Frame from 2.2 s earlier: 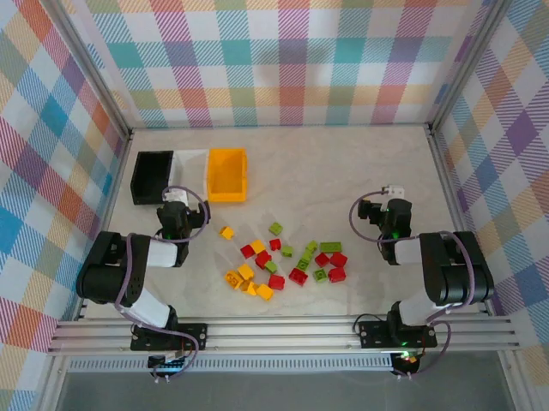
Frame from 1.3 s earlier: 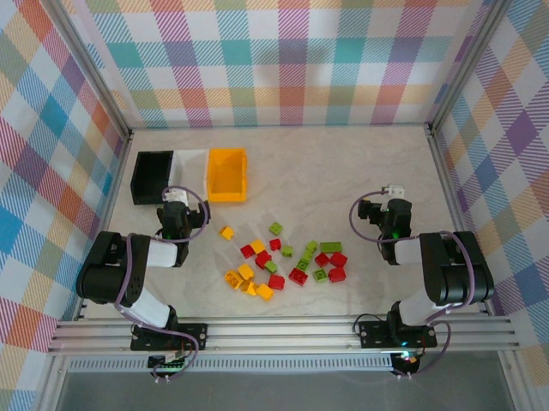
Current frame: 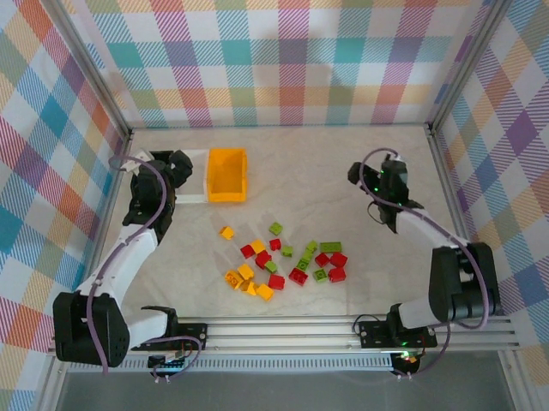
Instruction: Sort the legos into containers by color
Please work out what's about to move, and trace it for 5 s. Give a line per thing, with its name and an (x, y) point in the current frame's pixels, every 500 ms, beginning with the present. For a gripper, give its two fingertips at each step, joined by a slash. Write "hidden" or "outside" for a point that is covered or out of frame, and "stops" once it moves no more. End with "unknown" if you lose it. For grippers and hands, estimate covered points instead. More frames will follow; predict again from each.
black bin: (152, 177) (152, 177) (155, 178) (177, 184) (222, 199) (227, 196) stops
white bin: (189, 176) (189, 176) (193, 177) (216, 184) (261, 199) (266, 196) stops
yellow bin: (226, 175) (227, 175) (231, 175) (254, 181) (301, 198) (305, 195) stops
robot's left gripper: (153, 176)/(176, 156) (186, 170)/(206, 162) (207, 172)/(216, 171) (235, 179)/(241, 179) (277, 193)/(283, 193) (282, 192)/(290, 191) (267, 178)/(298, 177) (200, 187)/(229, 174) (199, 203)/(228, 191) (195, 210)/(226, 200) (193, 221)/(224, 213)
robot's right gripper: (355, 169)/(380, 182) (329, 180)/(353, 190) (332, 181)/(358, 191) (336, 184)/(362, 195) (342, 193)/(368, 205) (345, 197)/(372, 210) (342, 206)/(366, 217) (328, 250)/(351, 257) (331, 256)/(353, 264) (337, 257)/(349, 262) (309, 205)/(321, 208)

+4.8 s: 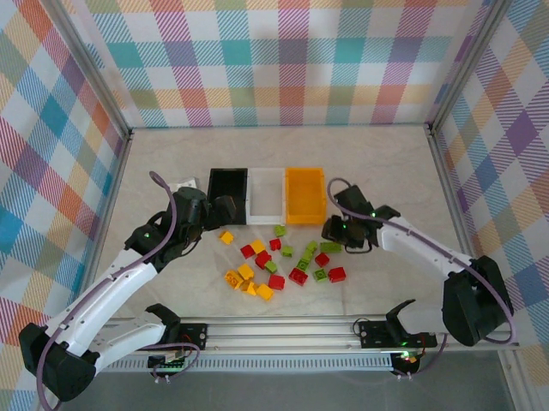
red lego brick: (337, 275) (337, 275) (337, 275) (337, 275) (337, 275) (337, 275) (337, 275) (337, 275) (338, 276) (335, 257) hidden
small yellow lego brick: (226, 237) (226, 237) hidden hidden hidden hidden hidden (223, 203) stops
robot's left gripper: (195, 212)/(226, 203) (190, 233)/(222, 225) (204, 242)/(233, 237) (213, 236)/(236, 233) (216, 239)/(228, 237) (213, 204)/(225, 200) (213, 191)/(233, 185) (224, 192)/(254, 185) (207, 229)/(237, 222) (204, 228)/(234, 221) (199, 239)/(229, 231)
robot's right gripper: (327, 234)/(339, 238) (296, 191)/(311, 194) (295, 185)/(316, 189) (300, 187)/(321, 192) (301, 190)/(322, 195) (305, 194)/(326, 200) (312, 207)/(333, 213) (324, 251)/(345, 256) (327, 272)/(346, 275) (332, 270)/(344, 272) (303, 199)/(313, 200)

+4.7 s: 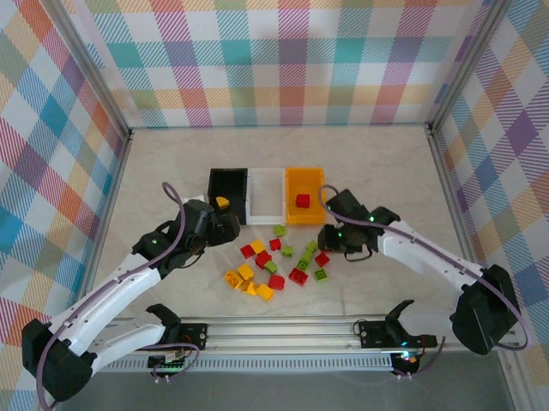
red lego brick: (333, 245) hidden hidden hidden hidden hidden hidden (311, 190) stops
long yellow lego brick: (233, 279) hidden hidden hidden hidden (222, 277) hidden hidden (232, 193) hidden (226, 190)
robot's left gripper: (202, 230)/(232, 223) (195, 241)/(225, 234) (211, 262)/(239, 258) (217, 284)/(238, 282) (211, 283)/(237, 281) (213, 274)/(230, 273) (215, 232)/(229, 228) (217, 194)/(230, 190) (219, 181)/(248, 172) (211, 226)/(240, 217) (201, 236)/(230, 226)
robot's right gripper: (323, 244)/(334, 245) (300, 189)/(311, 190) (299, 188)/(319, 191) (304, 201)/(324, 204) (305, 200)/(325, 204) (306, 200)/(326, 204) (307, 201)/(327, 204) (313, 212)/(333, 217) (320, 237)/(340, 242) (324, 245)/(345, 250) (318, 242)/(340, 246)

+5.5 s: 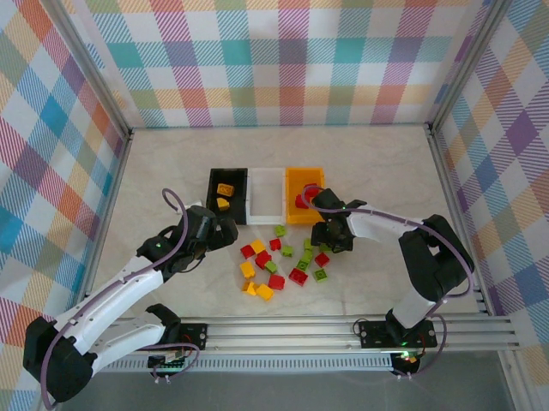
yellow lego brick: (247, 270) (247, 270) (247, 270) (247, 270) (247, 270) (247, 270) hidden hidden hidden (235, 196) (236, 197)
long green lego brick: (329, 247) (328, 247) (313, 221) (290, 198) (272, 193) stops
robot's left gripper: (200, 237)/(229, 227) (199, 238)/(229, 229) (199, 238)/(229, 229) (201, 240)/(231, 232) (210, 246)/(239, 241) (233, 264)/(257, 266) (234, 269)/(251, 272) (225, 257)/(235, 257) (217, 201)/(226, 199) (220, 180)/(246, 173) (221, 206)/(251, 200)
robot's right gripper: (318, 242)/(339, 245) (319, 242)/(336, 244) (319, 226)/(336, 228) (273, 189)/(289, 190) (255, 181)/(275, 181) (278, 204)/(299, 204) (283, 206)/(303, 207) (285, 208)/(306, 209) (293, 214)/(314, 215) (302, 230)/(324, 232) (302, 242)/(321, 243)

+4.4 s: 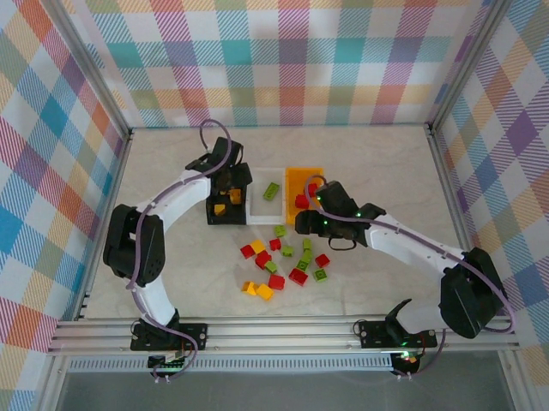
small yellow lego brick: (250, 288) (250, 288) (250, 288) (250, 288) (250, 288) (250, 288) (250, 288) hidden hidden hidden (220, 199)
small green lego brick: (307, 244) (307, 244) (307, 244) hidden hidden (264, 210) stops
robot's left gripper: (219, 182)/(242, 175) (229, 192)/(259, 187) (199, 240)/(228, 232) (199, 244)/(228, 235) (206, 251)/(235, 244) (229, 271)/(256, 273) (234, 281)/(253, 284) (223, 284)/(244, 286) (225, 284)/(237, 285) (217, 217)/(228, 215) (214, 183)/(232, 178)
robot's right gripper: (300, 224)/(321, 226) (304, 241)/(323, 243) (301, 243)/(312, 244) (297, 220)/(303, 220) (263, 189)/(273, 188) (269, 195)/(288, 193) (282, 209)/(301, 208) (284, 208)/(303, 207) (289, 205)/(309, 205) (294, 208)/(314, 208) (300, 216)/(320, 218)

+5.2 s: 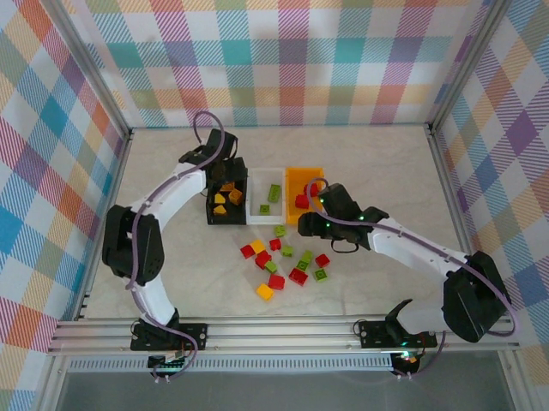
small red lego brick: (323, 260) (323, 260) (323, 260) (325, 260) (326, 260) hidden hidden hidden (312, 199) hidden hidden
robot's left gripper: (213, 178)/(238, 171) (222, 212)/(252, 207) (204, 241)/(235, 234) (204, 245)/(234, 237) (203, 245)/(233, 238) (204, 245)/(234, 238) (201, 247)/(231, 240) (201, 249)/(231, 243) (202, 254)/(232, 248) (203, 254)/(232, 248) (206, 258)/(235, 253)
robot's right gripper: (303, 225)/(322, 227) (315, 249)/(334, 251) (316, 262)/(336, 263) (319, 259)/(335, 259) (319, 247)/(328, 247) (302, 191)/(311, 191) (303, 198)/(323, 199) (303, 249)/(322, 253) (302, 258)/(312, 262) (295, 232)/(303, 233) (261, 194)/(273, 193)

